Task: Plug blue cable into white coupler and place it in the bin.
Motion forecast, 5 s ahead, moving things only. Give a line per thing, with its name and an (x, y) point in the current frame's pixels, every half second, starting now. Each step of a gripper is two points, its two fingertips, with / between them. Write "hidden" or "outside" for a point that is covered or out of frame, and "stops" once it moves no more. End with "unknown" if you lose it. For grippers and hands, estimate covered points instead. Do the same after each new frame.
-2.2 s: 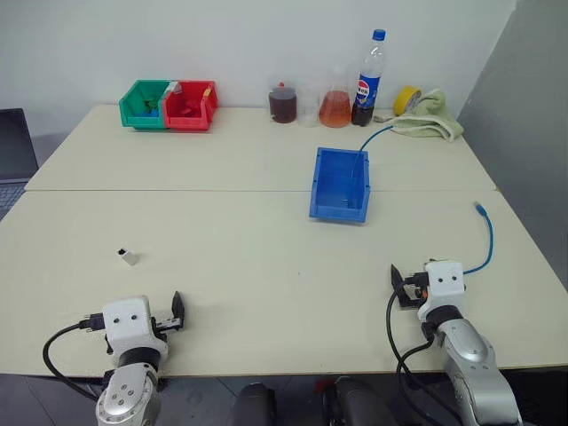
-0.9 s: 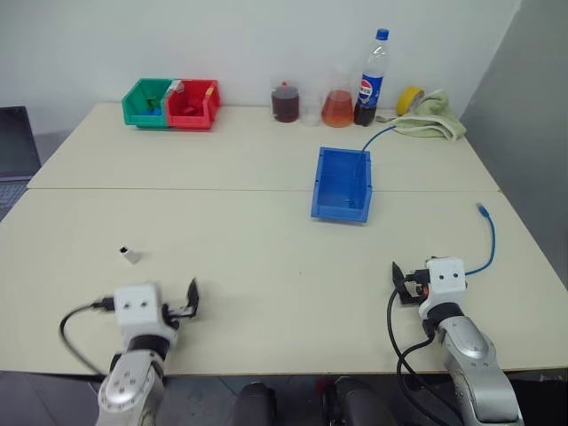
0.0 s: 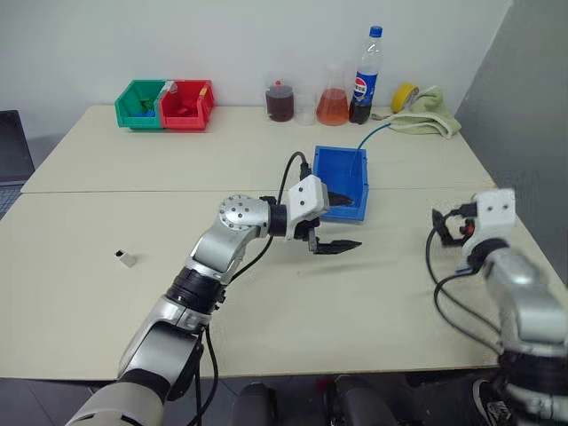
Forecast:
blue network cable: (487, 241) (489, 241) (487, 239) (486, 238) (488, 240) (468, 245) (418, 251) (348, 258) (304, 265) (300, 269) (300, 268)
left gripper: (353, 201)/(362, 243) (366, 200)/(378, 244) (369, 203)/(380, 246) (370, 204)/(381, 246) (362, 202)/(371, 245) (318, 215)/(331, 259) (262, 242)/(285, 284) (222, 276)/(254, 308) (193, 295)/(234, 322) (188, 296)/(229, 321) (190, 289)/(227, 316)
right gripper: (433, 209)/(472, 204) (467, 201)/(504, 194) (471, 220)/(503, 212) (479, 229)/(494, 223) (481, 230)/(485, 226) (450, 233)/(453, 230) (393, 240)/(394, 237) (325, 250)/(327, 247) (282, 261)/(283, 258) (281, 275)/(280, 261) (293, 285)/(293, 249)

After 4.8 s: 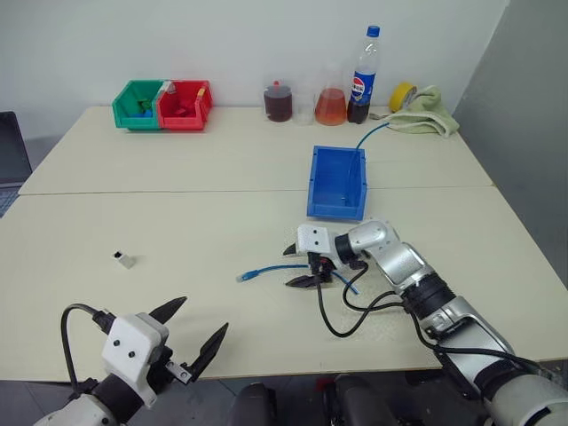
blue network cable: (300, 268) (300, 268) (300, 268) (300, 268) (300, 268) (300, 268) (300, 268) (300, 268) (301, 270) (306, 221) (318, 177)
left gripper: (187, 297)/(228, 322) (209, 268)/(236, 298) (240, 233)/(251, 269) (260, 242)/(263, 278) (259, 251)/(261, 287) (253, 259)/(255, 296) (239, 265)/(244, 295) (239, 273)/(242, 292) (244, 277)/(246, 283) (249, 243)/(253, 249) (268, 225)/(270, 230)
right gripper: (285, 284)/(282, 255) (303, 282)/(305, 244) (319, 278)/(327, 237) (328, 280)/(338, 240) (328, 279)/(339, 239) (328, 278)/(340, 239) (326, 279)/(338, 241) (325, 279)/(336, 241) (326, 280)/(337, 241) (327, 278)/(338, 240) (318, 250)/(327, 229)

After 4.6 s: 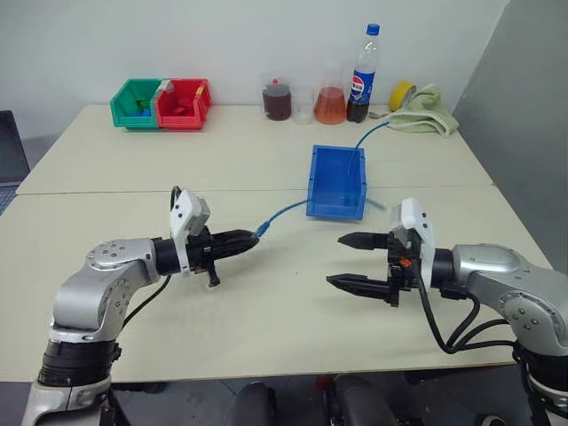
blue network cable: (314, 202) (319, 170) (323, 139) (339, 138) (346, 139) (350, 141) (351, 142) (349, 142) (348, 141) (346, 129) (328, 131)
left gripper: (257, 234)/(259, 240) (271, 223)/(273, 227) (286, 212)/(287, 215) (291, 216)/(294, 219) (294, 218)/(297, 222) (297, 220)/(299, 223) (298, 223)/(300, 225) (297, 225)/(299, 228) (293, 234)/(297, 239) (254, 252)/(267, 258) (157, 264)/(188, 272)
right gripper: (326, 278)/(337, 241) (316, 244)/(324, 226) (306, 209)/(311, 211) (300, 198)/(306, 205) (300, 197)/(305, 202) (300, 200)/(304, 203) (299, 203)/(303, 205) (299, 208)/(302, 209) (300, 211)/(303, 212) (298, 198)/(301, 200) (283, 205)/(286, 207)

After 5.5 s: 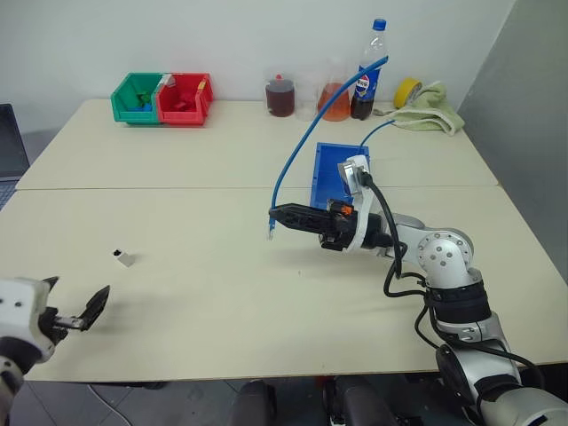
blue network cable: (310, 132) (315, 129) (321, 127) (323, 126) (323, 125) (323, 125) (331, 127) (338, 129) (321, 169) (312, 190) (302, 212)
white coupler: (123, 257) (121, 259) (120, 259) (119, 260) (120, 261) (122, 264) (193, 268) (265, 272) (284, 269) (283, 271) (282, 275)
left gripper: (59, 277)/(110, 285) (101, 252)/(139, 267) (115, 247)/(149, 264) (118, 250)/(147, 265) (119, 256)/(142, 267) (121, 259)/(136, 265) (193, 262)/(204, 273) (266, 264)/(273, 280) (286, 263)/(292, 280) (284, 265)/(290, 281) (283, 267)/(289, 284)
right gripper: (269, 211)/(272, 213) (274, 210)/(277, 212) (280, 208)/(283, 210) (282, 206)/(285, 208) (282, 206)/(285, 208) (283, 206)/(286, 208) (290, 204)/(293, 204) (297, 203)/(299, 201) (290, 229)/(292, 226) (285, 238)/(288, 235) (277, 253)/(280, 249)

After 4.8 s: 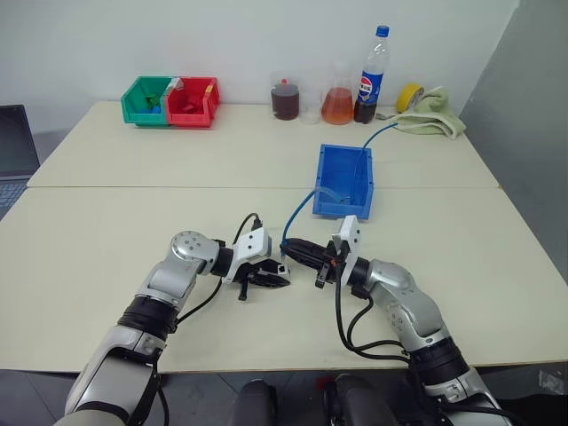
blue network cable: (306, 201) (295, 227) (292, 233) (290, 239) (289, 241) (291, 246) (292, 250) (292, 250) (291, 248) stops
white coupler: (283, 273) (280, 277) (278, 279) (276, 281) (275, 283) (276, 284) stops
left gripper: (284, 266)/(290, 283) (281, 269)/(288, 285) (279, 271)/(285, 287) (278, 273)/(283, 290) (277, 275)/(282, 292) (277, 277)/(282, 293) (277, 279)/(282, 295) (276, 279)/(282, 295) (275, 279)/(281, 295) (275, 276)/(281, 295) (274, 271)/(276, 304)
right gripper: (280, 247)/(282, 243) (273, 262)/(276, 258) (272, 264)/(274, 260) (270, 266)/(272, 263) (269, 267)/(271, 264) stops

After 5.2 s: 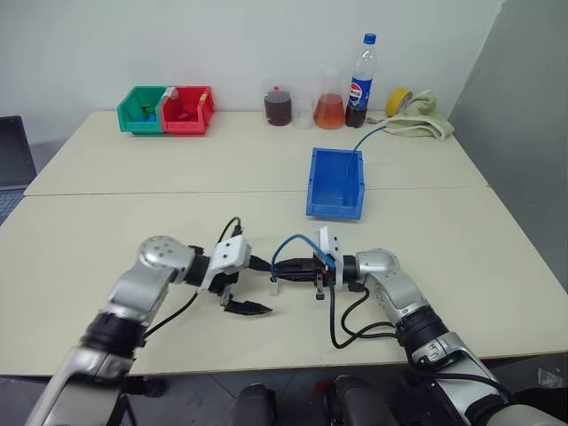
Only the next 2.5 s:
blue network cable: (294, 241) (313, 211) (331, 158) (343, 131) (338, 138) (322, 152)
white coupler: (274, 288) (295, 268) (317, 221) (344, 195) (351, 195) (349, 198)
left gripper: (273, 269)/(272, 311) (250, 253)/(264, 289) (266, 239)/(292, 268) (272, 226)/(302, 251) stops
right gripper: (270, 271)/(272, 266) (295, 248)/(296, 245) (317, 202)/(320, 199) (342, 177)/(345, 174) (341, 174)/(351, 169) (329, 162)/(360, 154)

